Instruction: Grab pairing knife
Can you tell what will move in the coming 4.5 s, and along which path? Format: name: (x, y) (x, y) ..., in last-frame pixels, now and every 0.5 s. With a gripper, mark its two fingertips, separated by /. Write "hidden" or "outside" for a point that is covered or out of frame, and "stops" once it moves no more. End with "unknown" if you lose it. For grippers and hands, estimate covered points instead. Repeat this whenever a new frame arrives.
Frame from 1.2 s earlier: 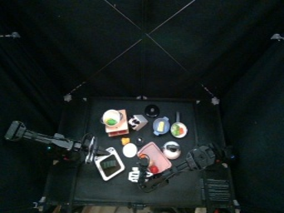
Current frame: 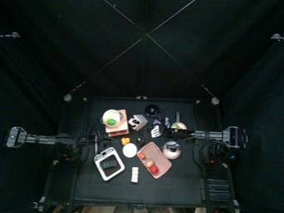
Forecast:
robot's left gripper: (115, 138)/(115, 143) (119, 135)/(120, 142) (123, 131)/(124, 137) (129, 129)/(131, 135) (126, 128)/(128, 135) (127, 126)/(131, 133) (128, 127)/(132, 133) (130, 127)/(135, 134) (130, 125)/(135, 133) (132, 123)/(137, 130)
robot's right gripper: (144, 131)/(150, 128) (148, 125)/(149, 124) (147, 123)/(148, 122) (146, 121)/(146, 120) stops

